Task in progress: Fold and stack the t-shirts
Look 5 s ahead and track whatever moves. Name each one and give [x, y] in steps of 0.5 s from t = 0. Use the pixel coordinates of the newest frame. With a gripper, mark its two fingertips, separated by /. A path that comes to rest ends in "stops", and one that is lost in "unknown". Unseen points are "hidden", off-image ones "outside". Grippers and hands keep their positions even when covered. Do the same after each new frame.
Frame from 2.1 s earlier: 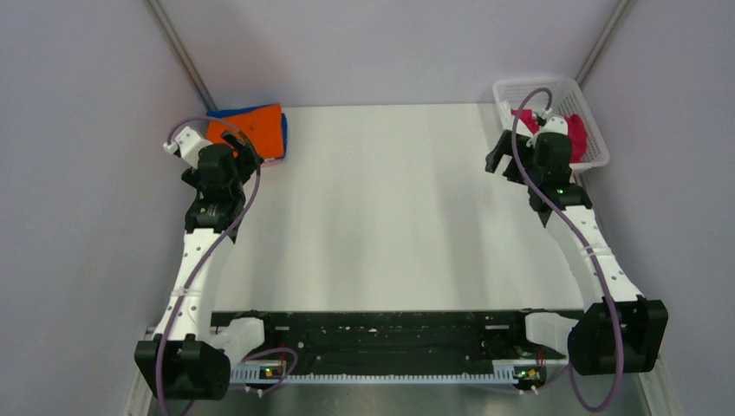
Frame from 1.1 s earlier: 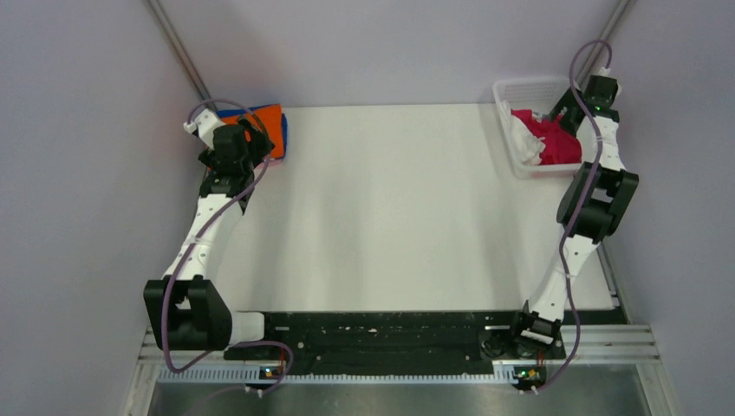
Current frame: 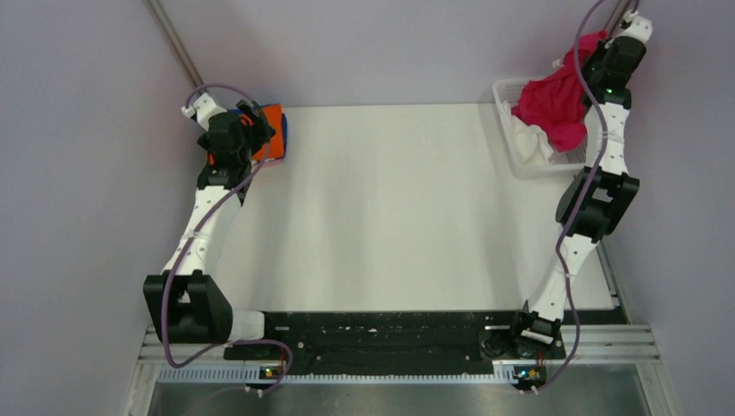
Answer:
crimson t-shirt: [562, 98] [564, 70] [510, 69] [422, 115] [419, 175] [417, 205] [417, 205] [418, 204] [419, 198] [413, 178] [389, 158]
robot's left gripper: [238, 144]/[263, 122] [229, 147]/[257, 126] [228, 158]/[256, 137] [237, 173]/[263, 151] [294, 205]/[321, 191] [353, 255]/[380, 253] [380, 263]/[406, 264] [392, 264]/[406, 266] [382, 254]/[382, 254] [323, 139]/[323, 139] [213, 71]/[213, 71]
robot's right gripper: [586, 62]/[587, 62] outside outside [442, 114]/[458, 117] [455, 182]/[485, 189] [418, 264]/[435, 261] [423, 265]/[423, 265] [436, 255]/[436, 255] [458, 236]/[458, 236] [501, 142]/[501, 142] [580, 56]/[580, 56]

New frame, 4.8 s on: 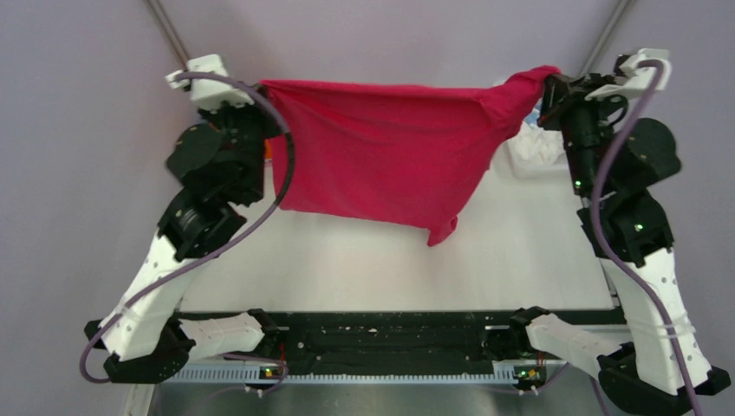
crimson t-shirt: [388, 148] [390, 177] [409, 201] [395, 229] [392, 230] [392, 225] [393, 219] [394, 218] [394, 222] [394, 233] [394, 233]
robot's left gripper: [261, 84]/[261, 84] [174, 72]/[174, 72] [251, 62]/[251, 62] [297, 156]/[314, 154] [297, 159]/[326, 149] [303, 203]/[330, 192] [299, 202]/[325, 190] [297, 204]/[324, 192] [290, 213]/[316, 199] [287, 224]/[313, 210] [296, 186]/[321, 172]
robot's right gripper: [552, 71]/[552, 71] [619, 84]/[619, 84] [556, 62]/[556, 62] [443, 142]/[459, 141] [427, 143]/[458, 145] [411, 166]/[438, 168] [394, 110]/[420, 116] [424, 146]/[449, 152] [442, 154]/[467, 164] [456, 178]/[482, 189] [407, 154]/[433, 157]

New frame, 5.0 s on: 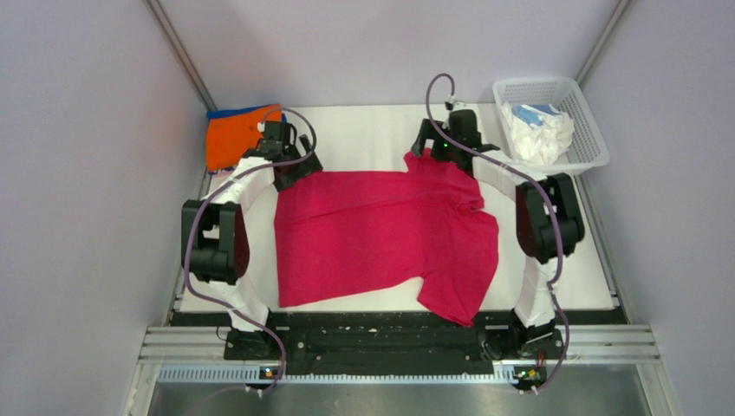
crimson t-shirt: [394, 233] [396, 229] [395, 224] [395, 224] [395, 224] [403, 203] [403, 197] stops
robot's left gripper: [294, 184]/[319, 170] [296, 190]/[321, 176] [296, 180]/[320, 167] [288, 188]/[314, 175] [297, 205]/[324, 194] [307, 181]/[332, 171] [309, 168]/[334, 156] [278, 191]/[306, 175] [274, 258]/[294, 240] [284, 255]/[290, 249] [288, 248]/[288, 248]
robot's right gripper: [414, 149]/[441, 152] [411, 139]/[436, 147] [430, 121]/[455, 129] [429, 154]/[458, 157] [428, 177]/[456, 178] [442, 161]/[470, 166] [443, 148]/[470, 155] [459, 134]/[487, 145] [458, 166]/[488, 176] [459, 175]/[490, 184] [455, 219]/[487, 222]

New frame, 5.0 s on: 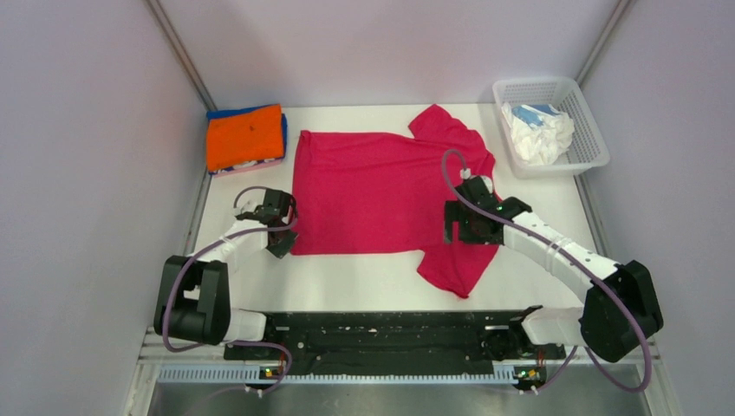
crimson t-shirt: [403, 197] [403, 197] [400, 200] [395, 211] [393, 206] [393, 196] [392, 191] stops
robot's left gripper: [288, 249]/[288, 249] [287, 253]/[287, 253] [283, 262]/[283, 262] [279, 271]/[279, 271] [283, 250]/[283, 250] [278, 227]/[278, 227] [278, 216]/[278, 216] [282, 209]/[283, 207] [268, 206]/[289, 184] [293, 228]/[313, 206] [291, 227]/[312, 206]
robot's right gripper: [450, 238]/[481, 239] [446, 290]/[467, 287] [455, 297]/[456, 297] [449, 301]/[449, 301] [445, 249]/[445, 249] [452, 205]/[452, 205] [453, 185]/[453, 185] [447, 173]/[447, 173] [439, 171]/[463, 152] [414, 182]/[440, 181] [400, 161]/[424, 163]

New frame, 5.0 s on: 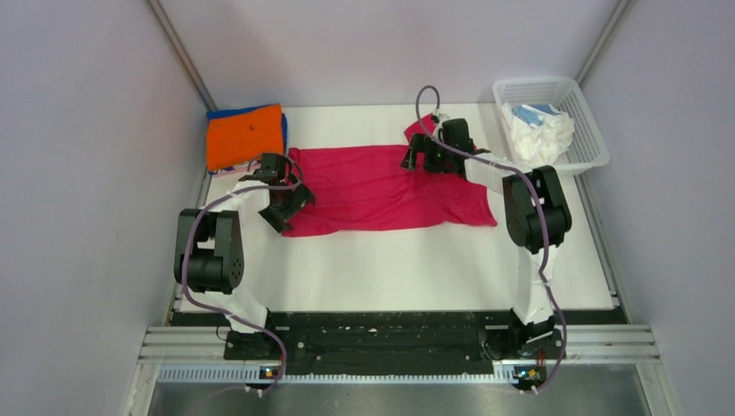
crimson t-shirt: [392, 187] [392, 187] [391, 187] [390, 187] [391, 191] [393, 210] [394, 225] stops
robot's left gripper: [291, 227]/[312, 206] [289, 226]/[311, 206] [287, 226]/[309, 207] [287, 226]/[310, 207] [285, 228]/[308, 209] [283, 254]/[307, 234] [283, 272]/[308, 252] [275, 205]/[301, 187] [279, 189]/[289, 183] [291, 187]/[291, 187] [293, 193]/[293, 193]
robot's right gripper: [401, 165]/[425, 167] [415, 155]/[443, 158] [478, 224]/[504, 234] [478, 219]/[494, 226] [490, 224]/[490, 224] [500, 254]/[501, 255] [496, 246]/[529, 261] [491, 179]/[522, 194] [448, 144]/[478, 148] [422, 140]/[449, 139] [425, 151]/[442, 149]

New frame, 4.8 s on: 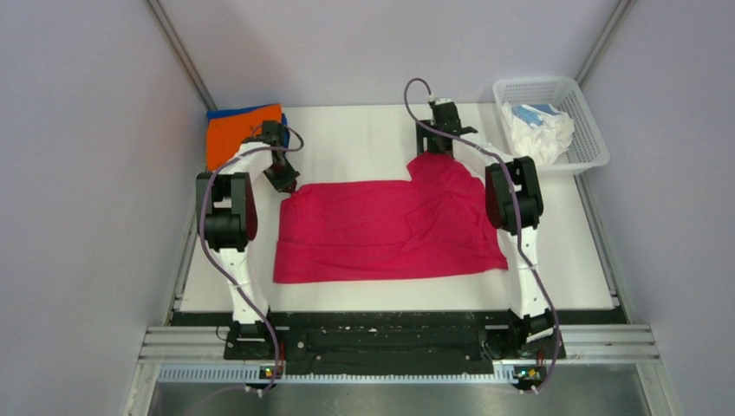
crimson t-shirt: [394, 225] [394, 227] [394, 228] [394, 236] [394, 242] [394, 242] [394, 242] [394, 242] [392, 240] [388, 226] [383, 211]
robot's left gripper: [293, 192]/[293, 192] [292, 189]/[292, 189] [290, 190]/[290, 190] [284, 203]/[284, 203] [280, 226]/[281, 225] [264, 227]/[290, 206] [298, 231]/[321, 212] [300, 231]/[324, 213] [312, 234]/[337, 219] [332, 259]/[356, 244] [373, 266]/[398, 254]
robot's right gripper: [420, 151]/[443, 149] [435, 150]/[436, 150] [442, 161]/[442, 161] [454, 181]/[454, 181] [462, 232]/[470, 232] [440, 233]/[469, 235] [406, 233]/[431, 231] [404, 252]/[426, 244] [439, 243]/[465, 254] [424, 170]/[447, 182] [375, 134]/[395, 139]

